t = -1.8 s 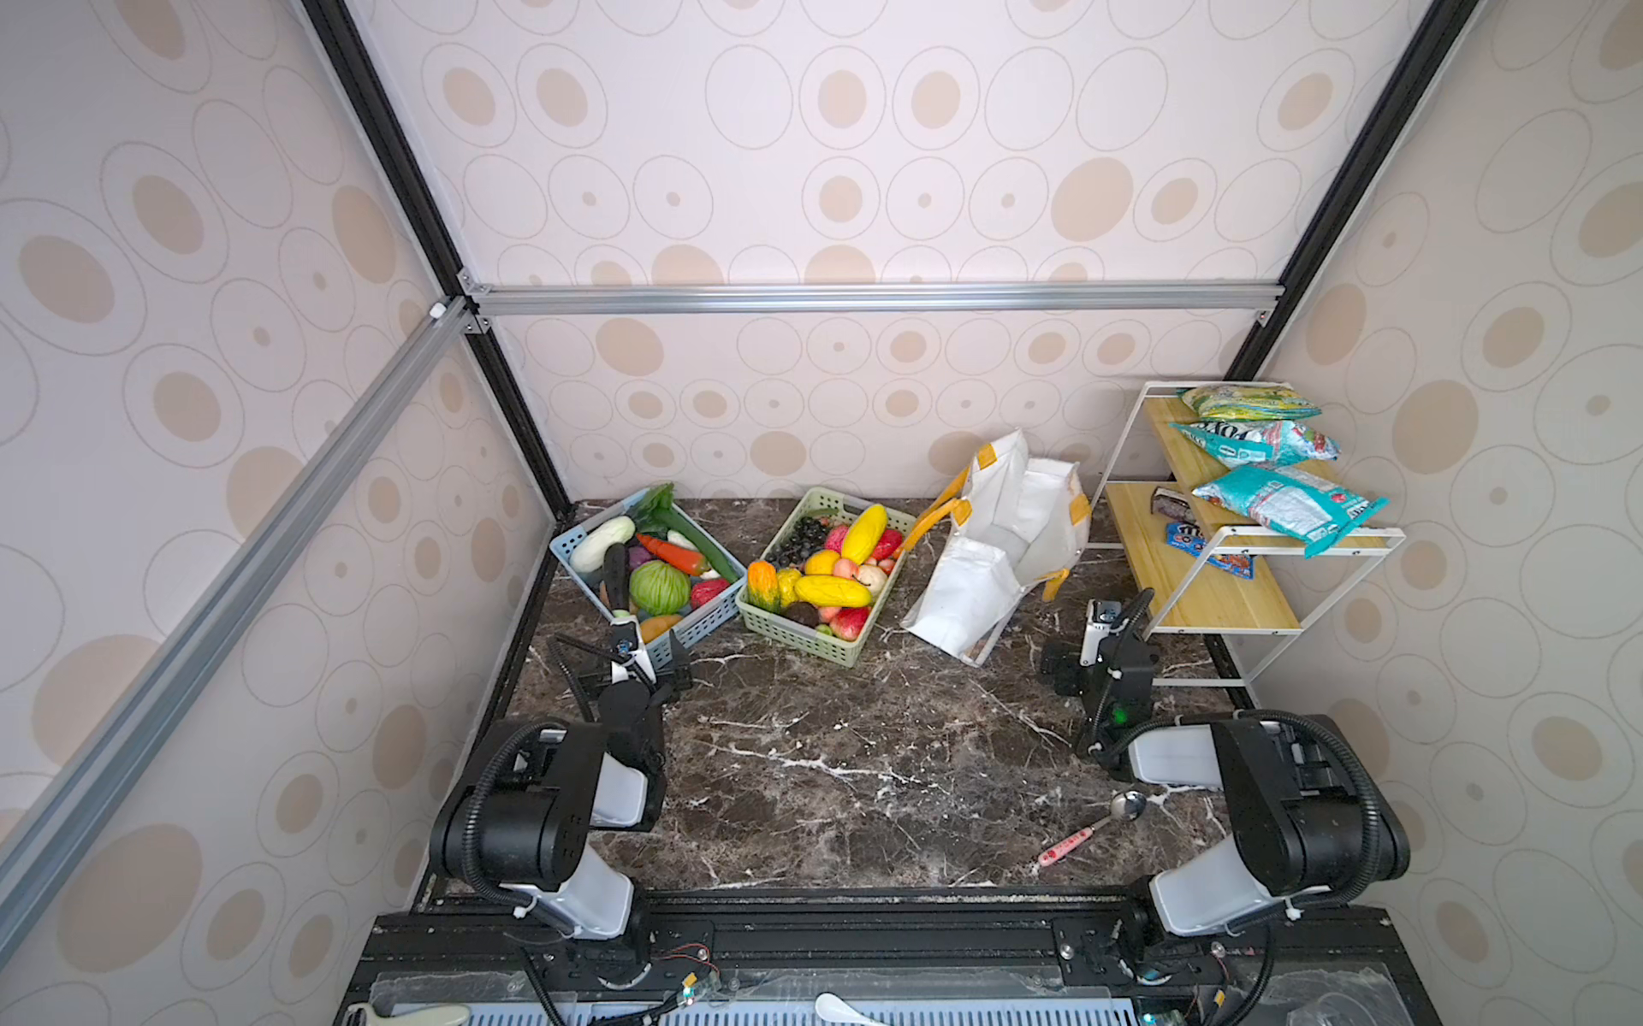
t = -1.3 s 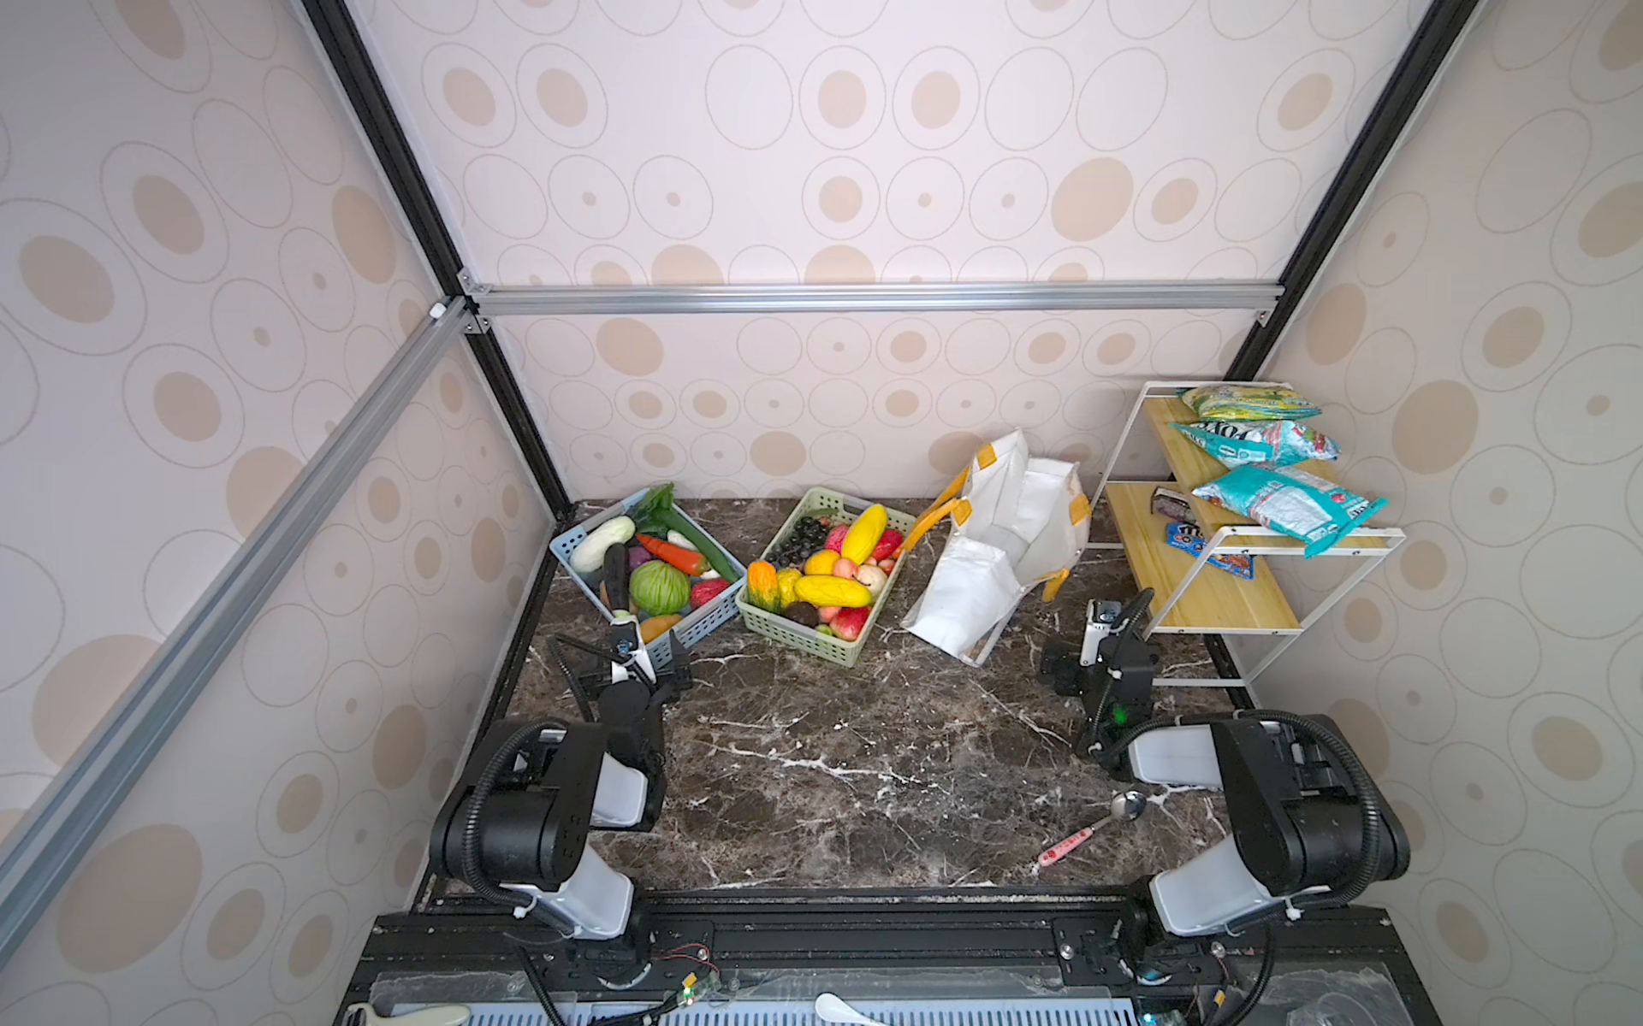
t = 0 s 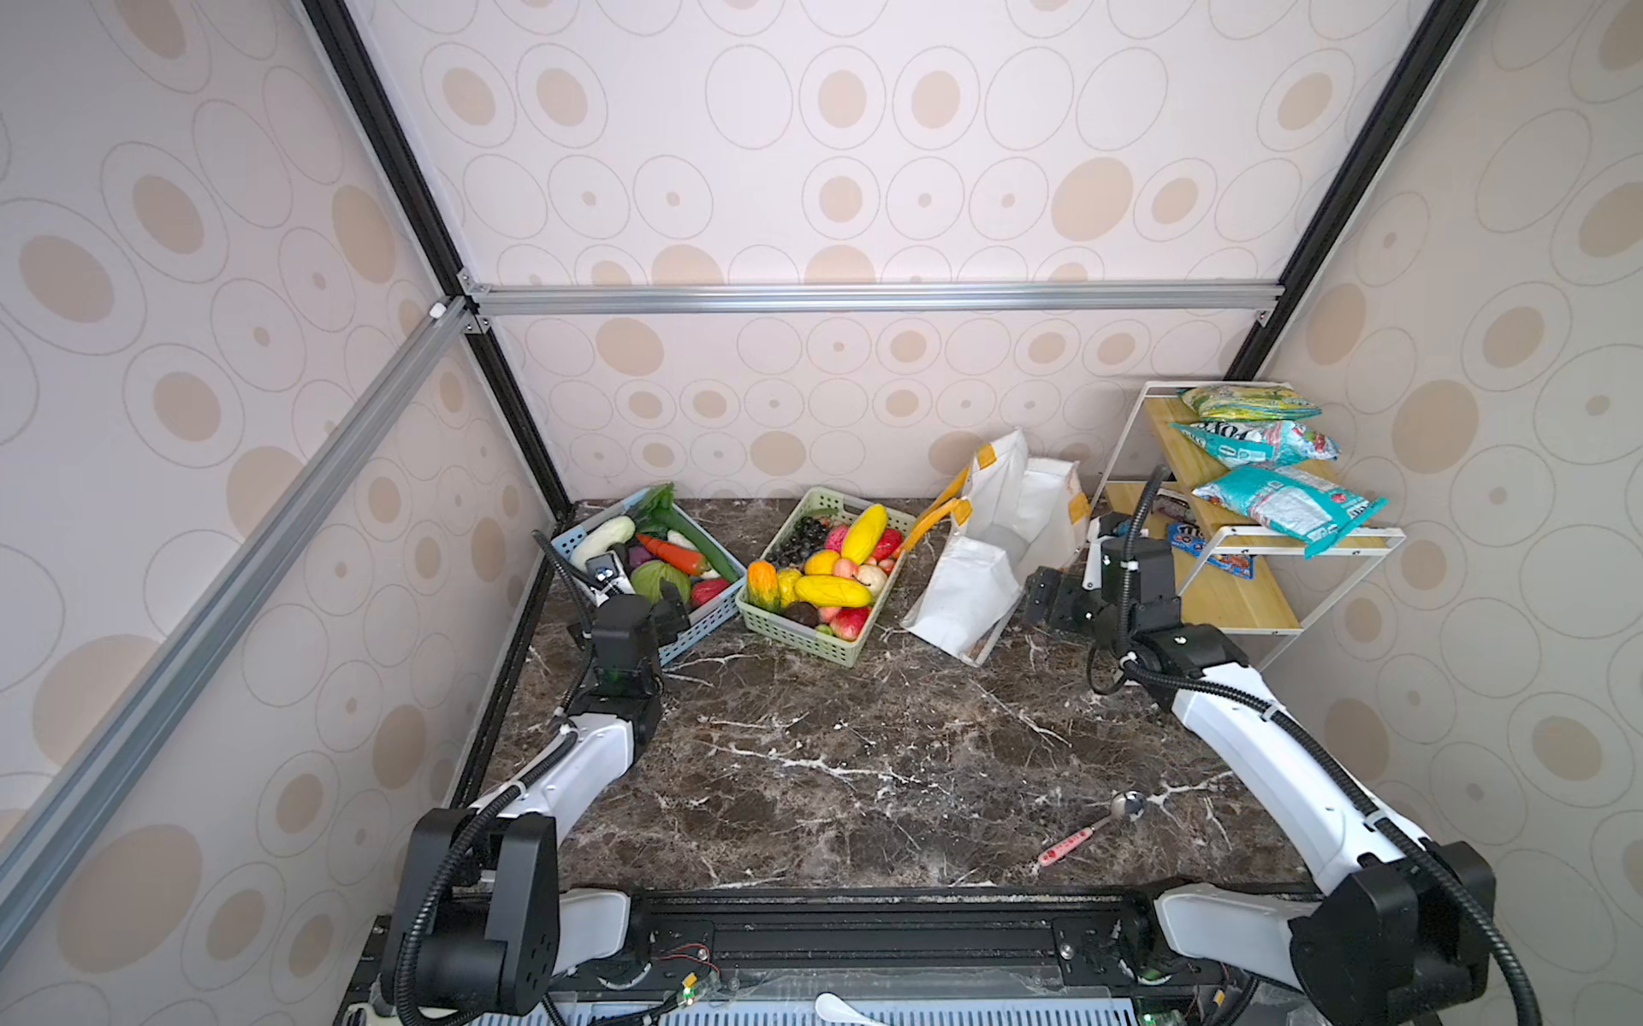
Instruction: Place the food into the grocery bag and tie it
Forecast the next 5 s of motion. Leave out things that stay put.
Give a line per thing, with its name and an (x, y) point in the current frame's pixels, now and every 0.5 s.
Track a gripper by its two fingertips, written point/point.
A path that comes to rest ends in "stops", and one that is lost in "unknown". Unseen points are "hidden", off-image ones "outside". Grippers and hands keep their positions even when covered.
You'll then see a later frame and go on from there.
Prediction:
white grocery bag with yellow handles: (996, 546) (996, 546) (998, 546) (1001, 551) (999, 573) (997, 595) (996, 600) (994, 602) (985, 620) (969, 649) (960, 663)
robot's left gripper: (603, 606)/(667, 584) (690, 606)/(754, 596) (757, 585)/(821, 590) (808, 575)/(869, 587) (846, 560)/(909, 571) (902, 551)/(964, 560) (922, 568)/(974, 577) (943, 572)/(963, 575) (943, 585)/(949, 587) (914, 621)/(920, 622) (858, 626)/(865, 628)
robot's right gripper: (1031, 580)/(1091, 593) (1054, 561)/(1101, 587) (1058, 564)/(1084, 579) (1069, 569)/(1077, 572) (1066, 604)/(1072, 606) (1051, 644)/(1056, 646) (1048, 653)/(1054, 655) (1047, 655)/(1061, 658) (1059, 614)/(1084, 618) (1053, 614)/(1082, 618) (1041, 583)/(1084, 584)

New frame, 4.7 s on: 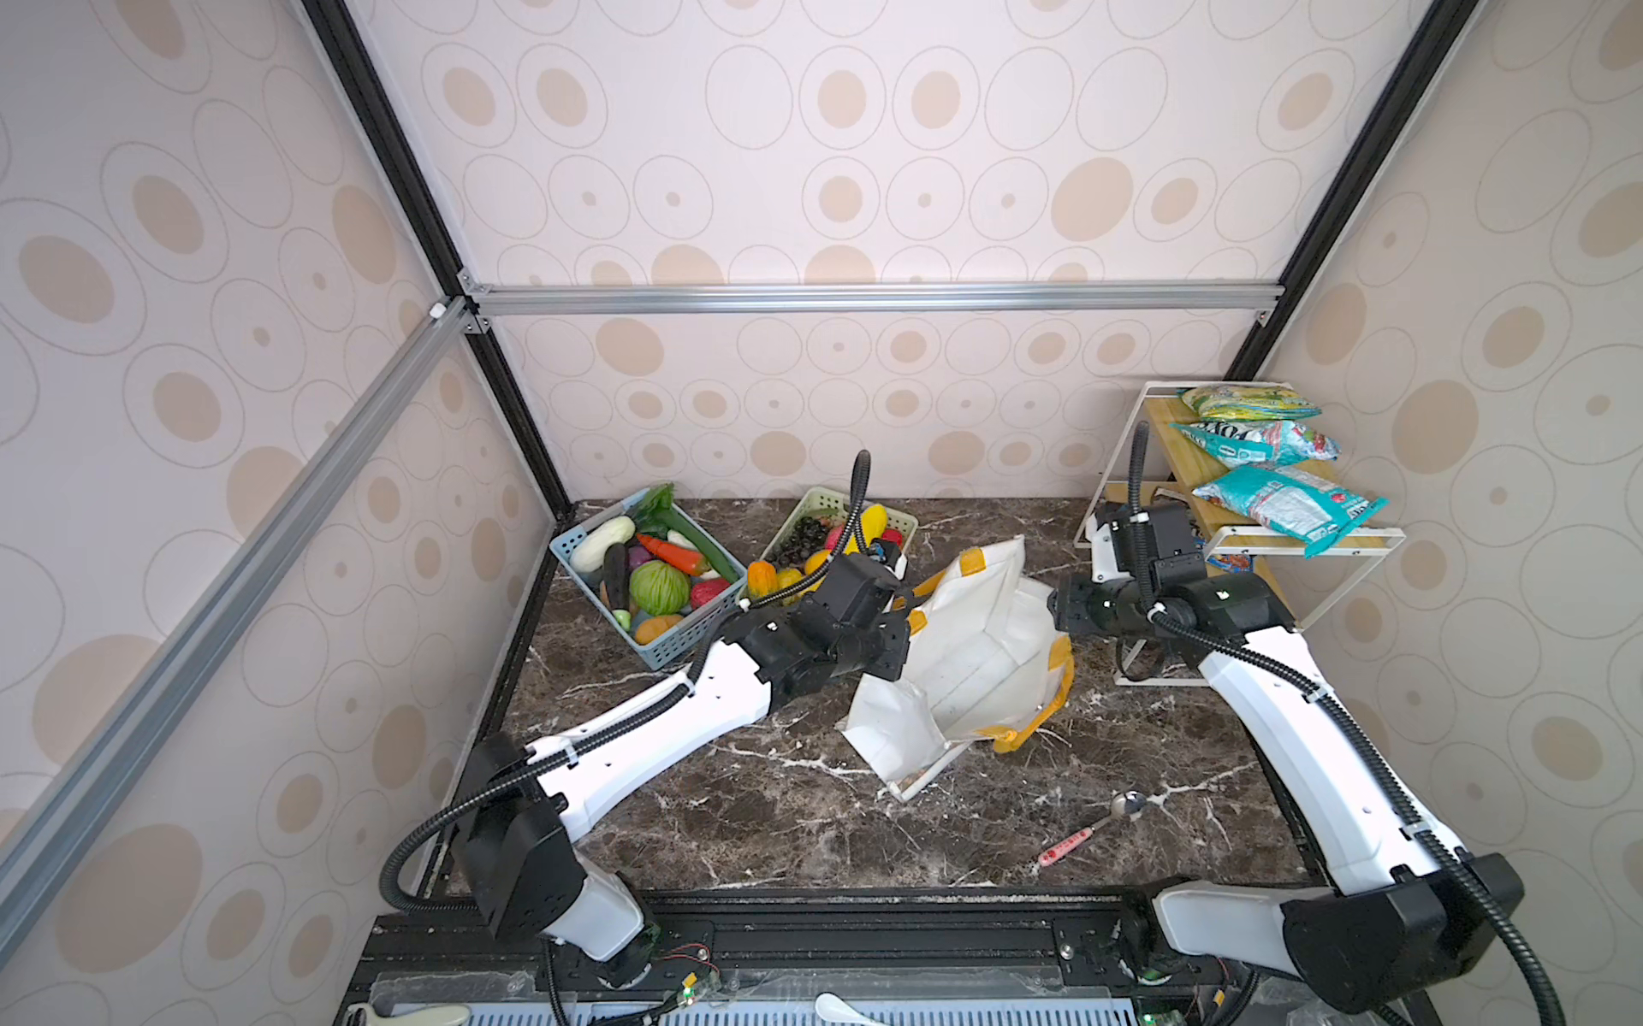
white grocery bag with yellow handles: (960, 662) (960, 664) (960, 663) (960, 662) (960, 663) (950, 670) (929, 675) (917, 677) stops
robot's left gripper: (894, 632)/(901, 634) (841, 632)/(862, 639) (827, 648)/(858, 659) (831, 677)/(863, 690) (850, 676)/(880, 690) (854, 663)/(884, 674) (818, 646)/(851, 653) (767, 635)/(802, 639) (734, 615)/(769, 614) (736, 594)/(780, 591) (745, 578)/(787, 574)
robot's right gripper: (1051, 602)/(1085, 606) (1020, 593)/(1065, 587) (1016, 598)/(1056, 585) (1023, 580)/(1067, 564) (1022, 589)/(1033, 584) (1016, 609)/(1018, 609) (982, 636)/(985, 636) (973, 639)/(991, 640) (994, 598)/(1030, 599) (1018, 571)/(1056, 575) (1012, 568)/(1050, 573)

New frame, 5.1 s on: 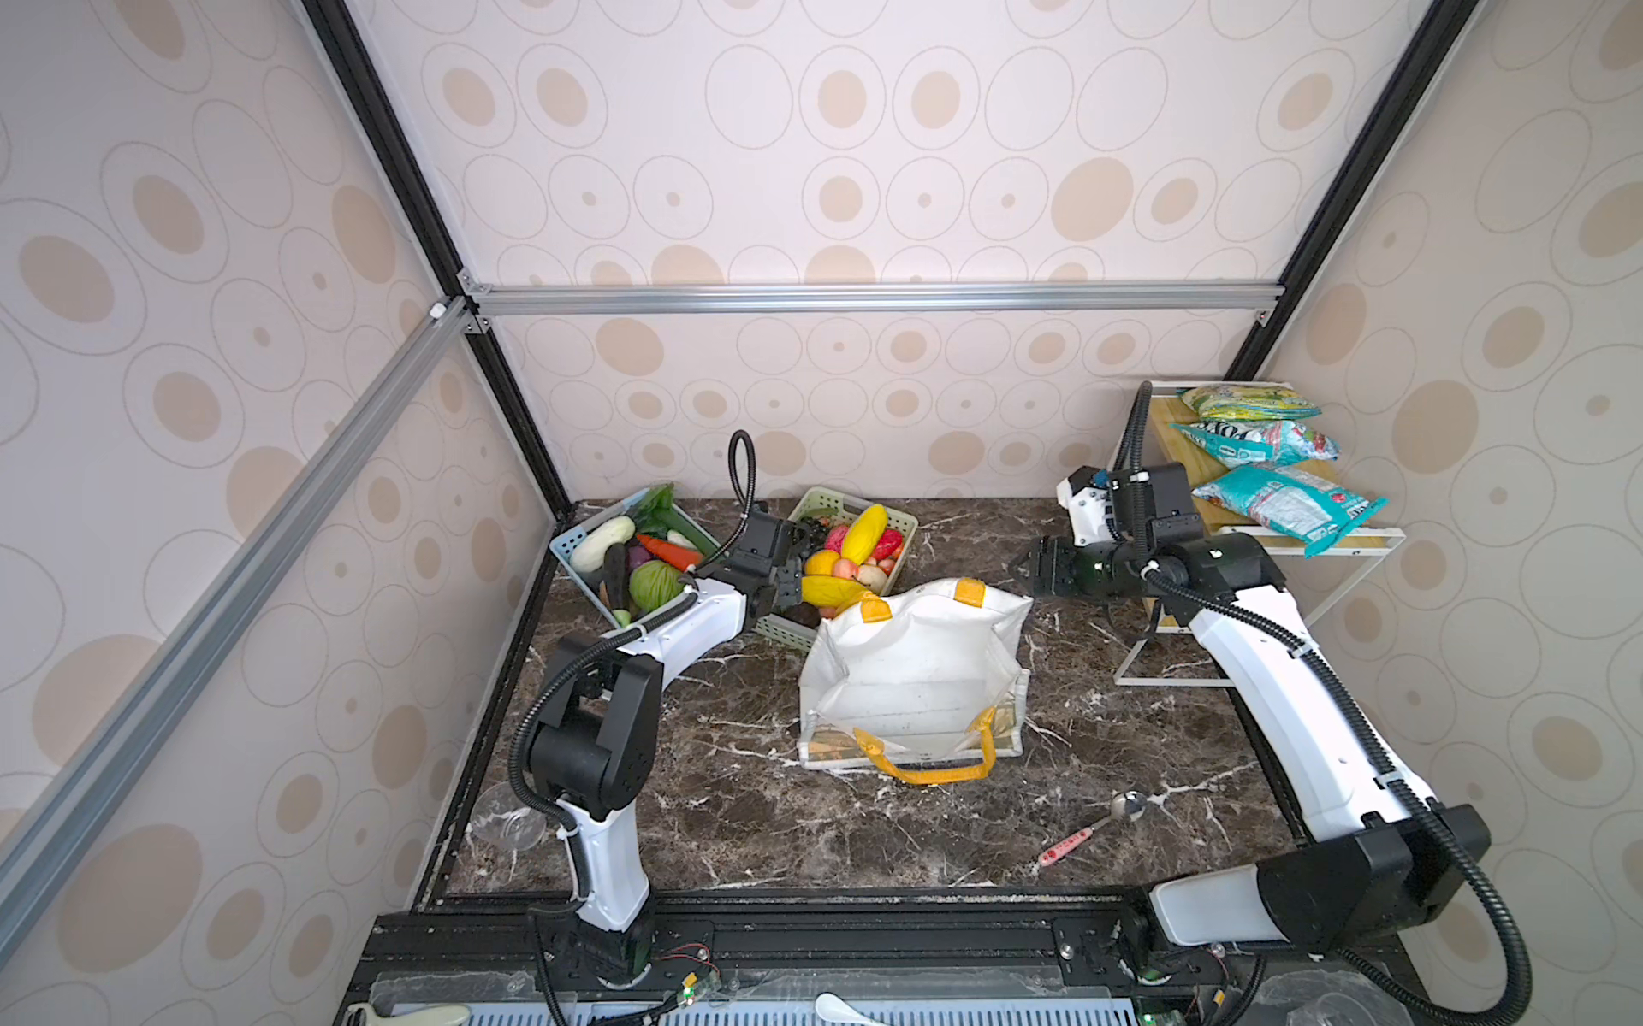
robot's left gripper: (744, 578)/(787, 574) (694, 567)/(735, 557) (672, 571)/(705, 552) (674, 543)/(700, 525) (679, 533)/(703, 514) (679, 528)/(702, 509) (680, 523)/(704, 500) (696, 516)/(714, 494) stops

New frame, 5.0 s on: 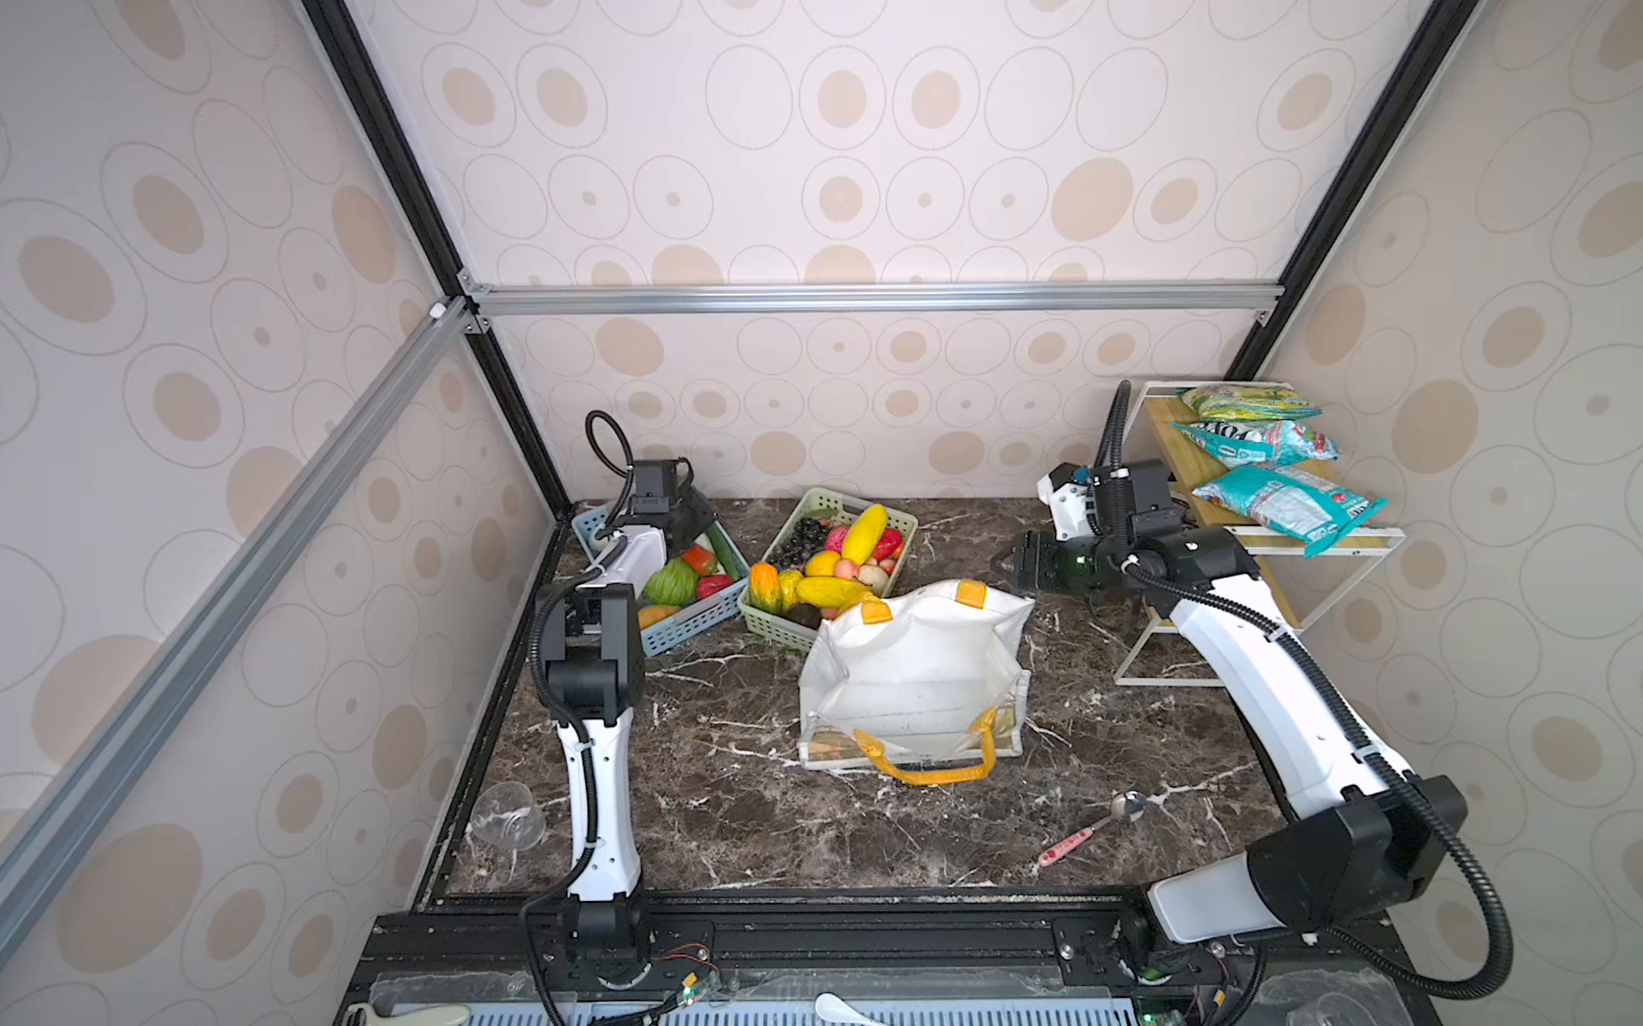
robot's left gripper: (703, 520)/(717, 505) (707, 516)/(722, 500) (700, 526)/(726, 510) (724, 564)/(757, 549) (732, 571)/(761, 555) (741, 565)/(758, 553) (742, 564)/(753, 556) (736, 560)/(744, 554) (725, 570)/(734, 564) (707, 614)/(720, 607) (687, 606)/(720, 587)

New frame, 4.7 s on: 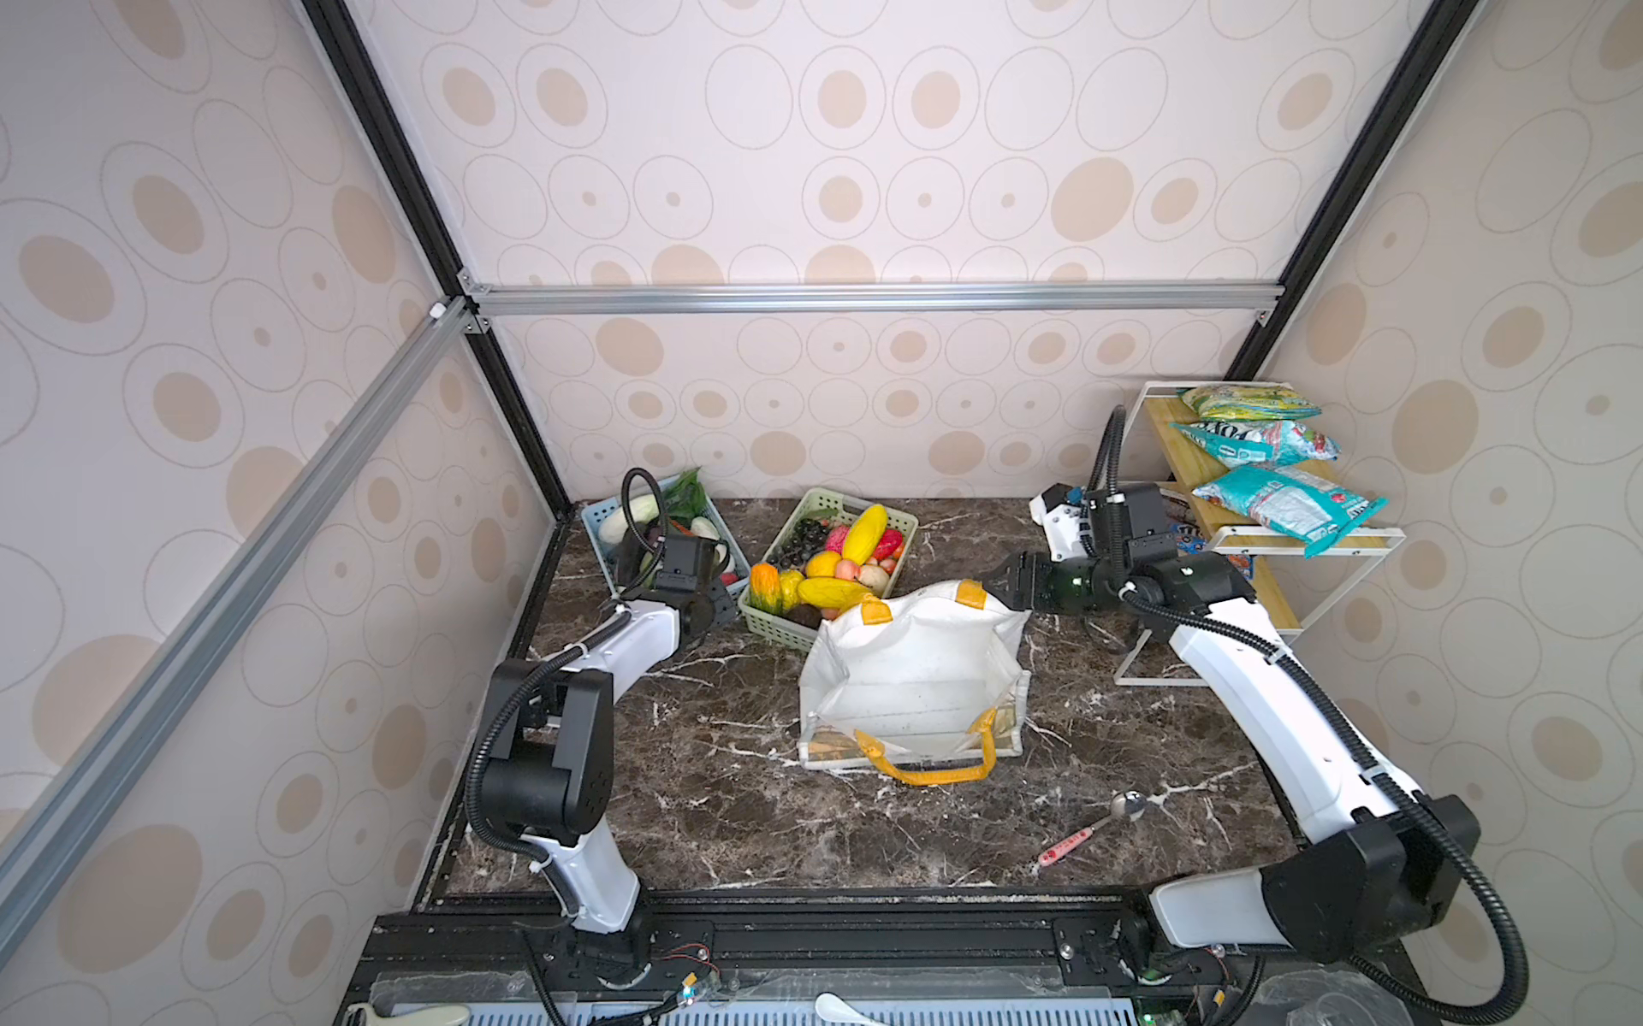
long green cucumber: hidden (696, 562) (698, 562) (697, 562) (699, 557) (709, 549) (714, 573) (704, 623) (690, 667) (683, 688) (683, 689)
robot's left gripper: (700, 618)/(723, 603) (678, 574)/(713, 556) (677, 565)/(707, 551) (683, 555)/(698, 547) (684, 551)/(698, 543) (691, 529)/(706, 520) (726, 502)/(741, 494) (764, 510)/(783, 502) (706, 597)/(734, 593) (690, 633)/(729, 631) (686, 661)/(727, 660)

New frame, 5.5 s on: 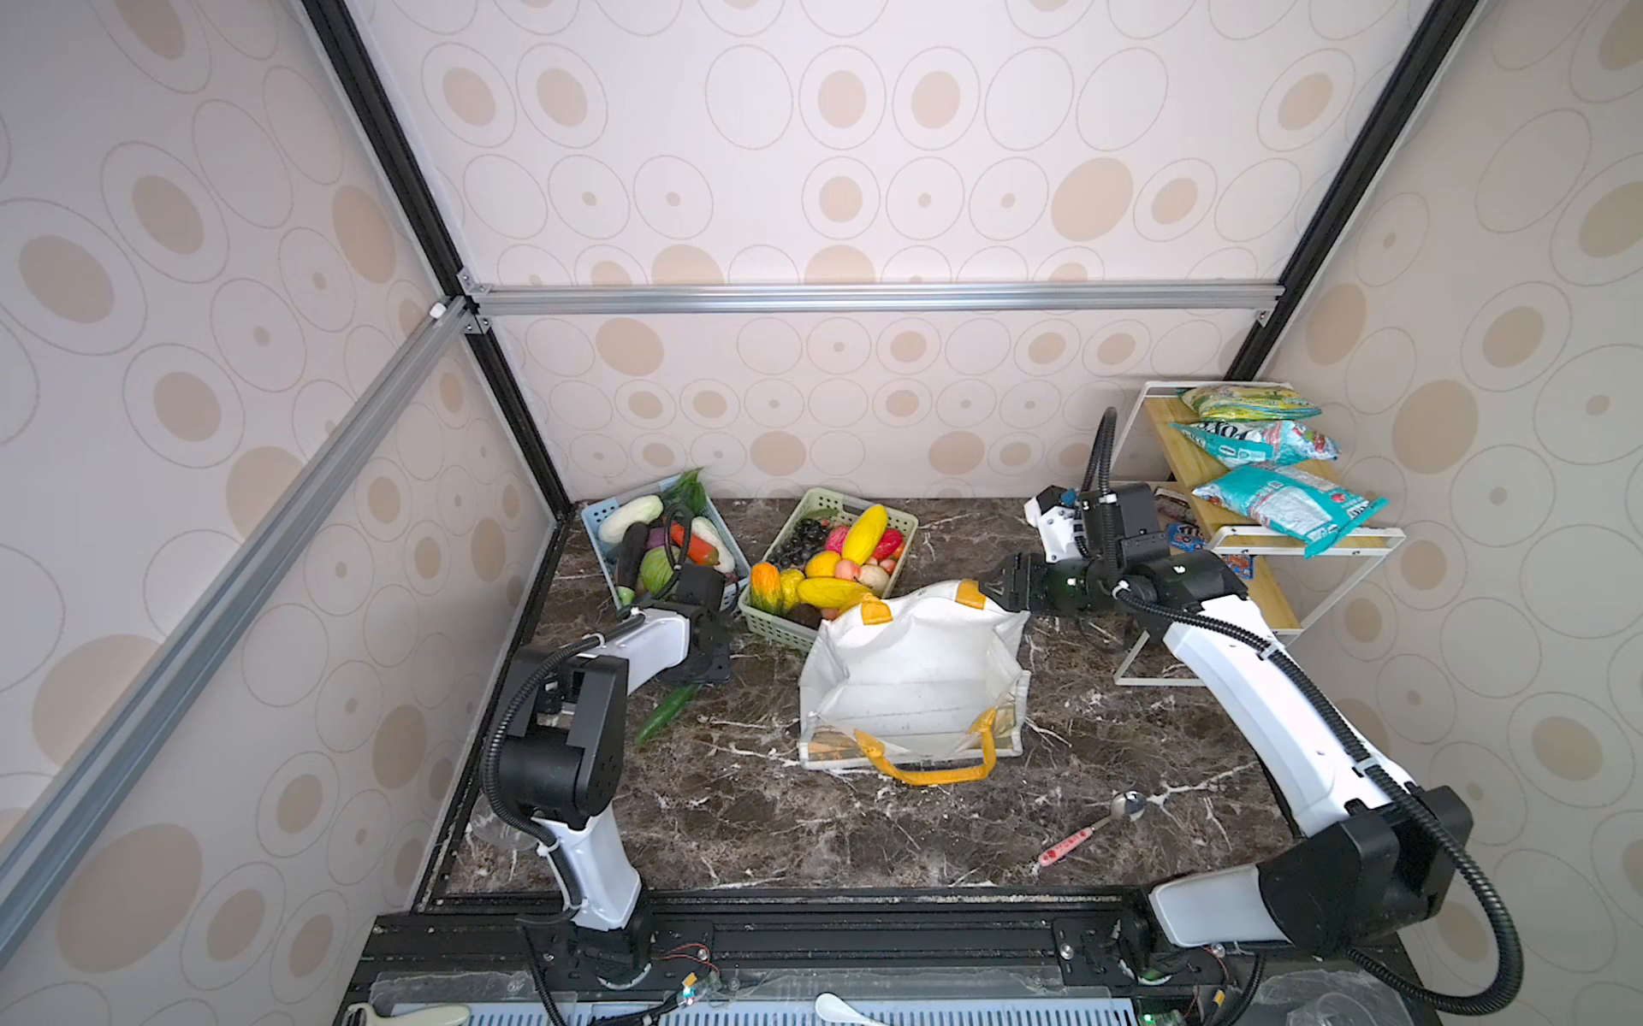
long green cucumber: (683, 690) (695, 699) (704, 701) (708, 696) (719, 652) (746, 605) (811, 606) (776, 668) (734, 684) stops
robot's left gripper: (686, 675)/(720, 672) (706, 684)/(725, 681) (707, 684)/(726, 682) (709, 677)/(723, 675) (718, 639)/(731, 636) (748, 580)/(761, 576) (840, 552)/(853, 552) (783, 561)/(804, 562) (751, 628)/(780, 634) (726, 652)/(761, 664) (710, 668)/(746, 679)

